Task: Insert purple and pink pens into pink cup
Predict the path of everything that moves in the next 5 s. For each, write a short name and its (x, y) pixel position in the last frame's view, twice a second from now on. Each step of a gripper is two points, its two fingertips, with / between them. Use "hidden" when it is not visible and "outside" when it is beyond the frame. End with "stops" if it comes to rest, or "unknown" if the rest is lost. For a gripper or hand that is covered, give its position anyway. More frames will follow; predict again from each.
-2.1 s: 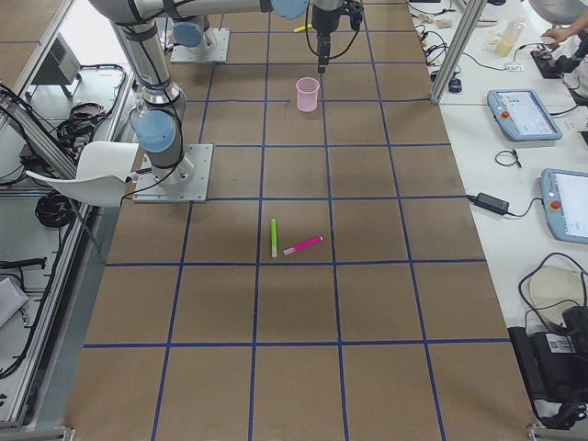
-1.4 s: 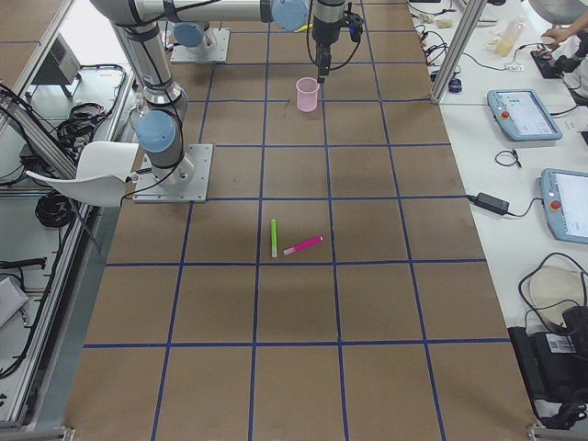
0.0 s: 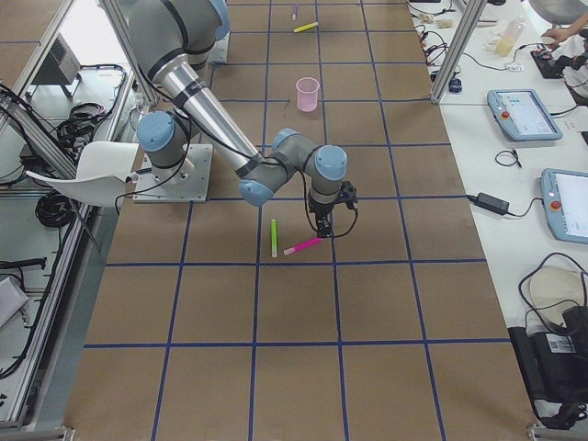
pink pen: (303, 245) (303, 245) (305, 246) (310, 247) (321, 209) (337, 150) (341, 101) (331, 64) (325, 64) (320, 74) (314, 84)
robot's left gripper: outside outside outside outside outside (301, 5)/(286, 3) (299, 8)/(287, 6) (294, 9)/(292, 8) (295, 5)/(294, 5) outside outside
robot's right gripper: (312, 213)/(319, 236) (311, 226)/(321, 248) (309, 239)/(315, 252) (314, 245)/(316, 249) (340, 226)/(342, 230) (358, 150)/(361, 153) (349, 84)/(352, 86) (334, 50)/(338, 53) (329, 56)/(332, 59) (322, 65)/(324, 68) (321, 65)/(330, 77)

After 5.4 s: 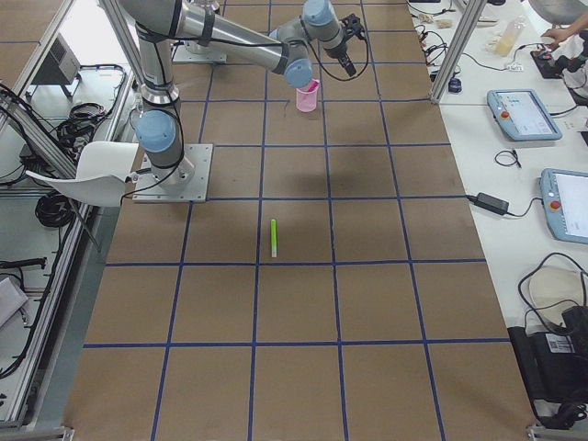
purple pen: hidden hidden hidden hidden (306, 68) (305, 71) (305, 75) (305, 80) (304, 86) stops
robot's left gripper: outside outside (309, 6)/(307, 7) (310, 33)/(308, 34) (308, 48)/(306, 49) (305, 57)/(302, 57) (304, 61)/(302, 61) (314, 55)/(295, 56) (324, 20)/(302, 26) outside outside
robot's right gripper: (341, 56)/(352, 74) (353, 60)/(362, 80) (327, 56)/(332, 75) (321, 61)/(325, 80) stops

